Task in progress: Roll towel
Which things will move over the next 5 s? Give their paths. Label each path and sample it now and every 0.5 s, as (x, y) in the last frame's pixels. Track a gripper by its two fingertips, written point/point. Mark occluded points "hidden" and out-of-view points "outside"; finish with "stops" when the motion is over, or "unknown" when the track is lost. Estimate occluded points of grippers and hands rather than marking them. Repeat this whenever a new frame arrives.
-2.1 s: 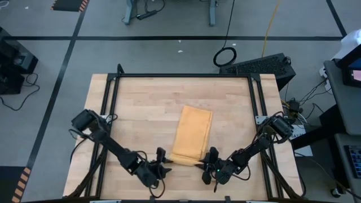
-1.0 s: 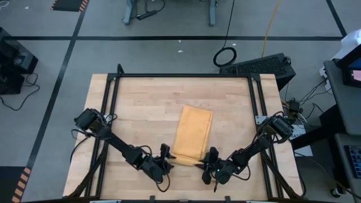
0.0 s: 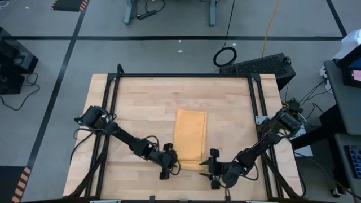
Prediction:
robot's left gripper: (177, 165)/(177, 166) (177, 164)/(177, 165) (177, 164)/(177, 165) (176, 164)/(176, 165) (176, 164)/(176, 165) (174, 161)/(174, 169) (173, 159)/(171, 169) (176, 155)/(174, 162) (176, 152)/(175, 159) (176, 157)/(176, 159) (175, 159)/(175, 161)
robot's right gripper: (198, 172)/(198, 165) (201, 180)/(200, 171) (197, 172)/(196, 163) (197, 174)/(197, 166) (197, 168)/(197, 160) (197, 163)/(197, 160) (197, 161)/(197, 159) (195, 163)/(195, 162) (195, 164)/(196, 162) (197, 171)/(198, 159) (199, 179)/(198, 166)

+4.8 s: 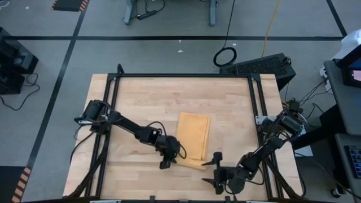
robot's left gripper: (174, 161)/(174, 163) (175, 159)/(175, 160) (177, 157)/(177, 160) (176, 149)/(174, 159) (175, 153)/(173, 162) (176, 154)/(175, 156) (175, 161)/(174, 163) (175, 161)/(174, 162) (177, 155)/(176, 158) (177, 147)/(176, 158) (179, 154)/(178, 164)
robot's right gripper: (202, 178)/(201, 165) (196, 175)/(197, 163) (195, 166)/(198, 156) (196, 162)/(197, 157) (196, 161)/(197, 159) (196, 163)/(197, 160) (202, 176)/(203, 162) (197, 174)/(199, 161) (197, 167)/(199, 160) stops

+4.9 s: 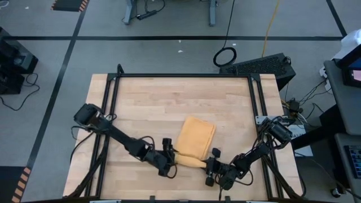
robot's left gripper: (178, 153)/(177, 164) (179, 161)/(179, 162) (178, 161)/(178, 161) (179, 158)/(179, 158) (179, 157)/(179, 158) (183, 152)/(182, 157) (181, 153)/(179, 162) (179, 153)/(177, 161) (179, 154)/(179, 156) (182, 157)/(182, 158) (182, 156)/(182, 157)
robot's right gripper: (198, 165)/(199, 162) (198, 167)/(199, 163) (206, 178)/(206, 166) (196, 172)/(198, 160) (195, 169)/(198, 157) (196, 166)/(199, 157) (197, 163)/(198, 160) (197, 164)/(198, 160) (200, 167)/(202, 156) (204, 180)/(205, 165) (199, 176)/(202, 162)

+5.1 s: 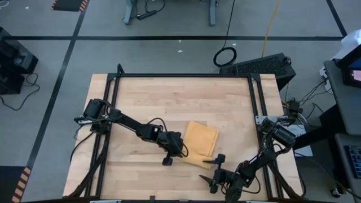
yellow-orange towel: (199, 144) (199, 143) (200, 143) (198, 145) (195, 149) (195, 149) (195, 149) (189, 148) (185, 148) (181, 150) (181, 152)
robot's left gripper: (182, 156)/(182, 157) (186, 149)/(184, 156) (188, 149)/(184, 160) (187, 151)/(185, 158) (183, 162)/(183, 164) (183, 161)/(183, 164) (183, 161)/(183, 164) (179, 158)/(178, 161) (172, 161)/(170, 169) (171, 161)/(170, 172) (171, 163)/(171, 165)
robot's right gripper: (199, 175)/(202, 161) (200, 169)/(205, 157) (200, 169)/(205, 156) (200, 169)/(205, 157) (206, 181)/(207, 166) (203, 173)/(206, 160) (201, 168)/(203, 161) (199, 165)/(201, 161) (197, 165)/(198, 160) (194, 166)/(195, 162) (191, 170)/(192, 165)

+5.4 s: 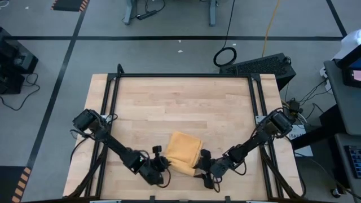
yellow-orange towel: (183, 153) (187, 150) (190, 143) (189, 143) (189, 142) (189, 142) (189, 142) (189, 146) (188, 148) stops
robot's left gripper: (169, 163)/(169, 164) (175, 159)/(175, 159) (179, 153)/(179, 154) (179, 153)/(179, 153) (179, 153)/(178, 160) (176, 150)/(175, 160) (177, 145)/(176, 153) (177, 149)/(176, 152) (173, 159)/(173, 161) (174, 154)/(174, 156) (172, 154)/(172, 157)
robot's right gripper: (193, 177)/(193, 169) (197, 176)/(198, 167) (196, 167)/(197, 159) (195, 159)/(196, 153) (196, 158)/(197, 155) (196, 158)/(197, 157) (196, 159)/(197, 157) (197, 163)/(198, 158) (204, 176)/(204, 164) (194, 168)/(196, 158) (191, 165)/(193, 155)

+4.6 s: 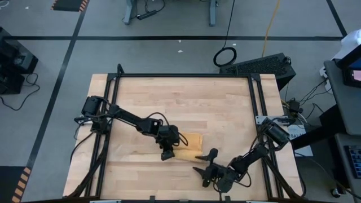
robot's left gripper: (173, 154)/(173, 156) (172, 154)/(172, 157) (174, 153)/(173, 156) (172, 141)/(172, 151) (172, 152)/(170, 163) (172, 154)/(171, 161) (173, 158)/(173, 160) (174, 158)/(174, 160) (174, 156)/(174, 158) (177, 152)/(176, 158) (176, 150)/(174, 161)
robot's right gripper: (193, 166)/(195, 157) (190, 164)/(193, 154) (190, 157)/(192, 150) (191, 159)/(192, 154) (190, 162)/(191, 158) (189, 166)/(190, 162) (193, 171)/(194, 159) (196, 177)/(195, 166) (191, 163)/(192, 153) stops

